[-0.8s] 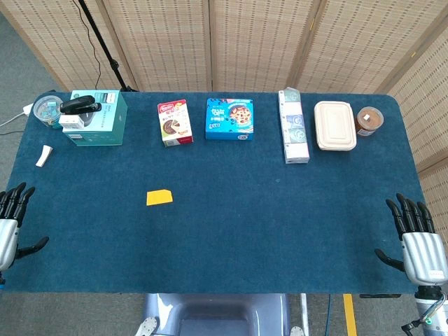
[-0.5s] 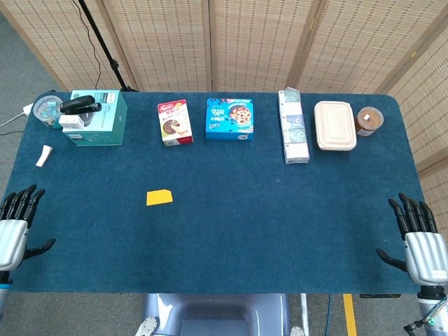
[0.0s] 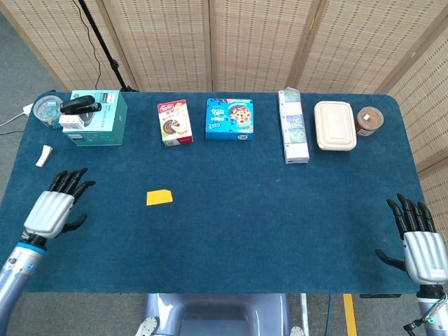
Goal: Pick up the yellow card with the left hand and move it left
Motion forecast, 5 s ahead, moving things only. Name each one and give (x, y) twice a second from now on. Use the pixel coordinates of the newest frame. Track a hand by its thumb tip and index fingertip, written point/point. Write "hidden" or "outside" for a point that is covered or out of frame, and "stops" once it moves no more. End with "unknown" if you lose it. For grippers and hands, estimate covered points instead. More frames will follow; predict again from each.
left robot hand: (86, 214)/(95, 183) (119, 204)/(128, 183) (145, 196)/(155, 182) (157, 195)/(166, 182) (161, 198)/(170, 185) (162, 199)/(170, 188) (162, 199)/(169, 189) (161, 200)/(169, 190) (162, 198)/(168, 191) stops

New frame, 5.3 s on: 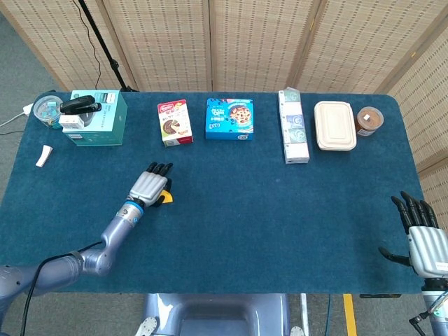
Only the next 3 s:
yellow card: (160, 197) (160, 197) (160, 197) (157, 199) (135, 201) (111, 200) (147, 199)
left robot hand: (164, 196)/(167, 192) (164, 194)/(167, 192) (165, 193)/(166, 192) (157, 196)/(159, 195) (129, 200)/(131, 198) (111, 198)/(114, 196) (145, 197)/(148, 195)

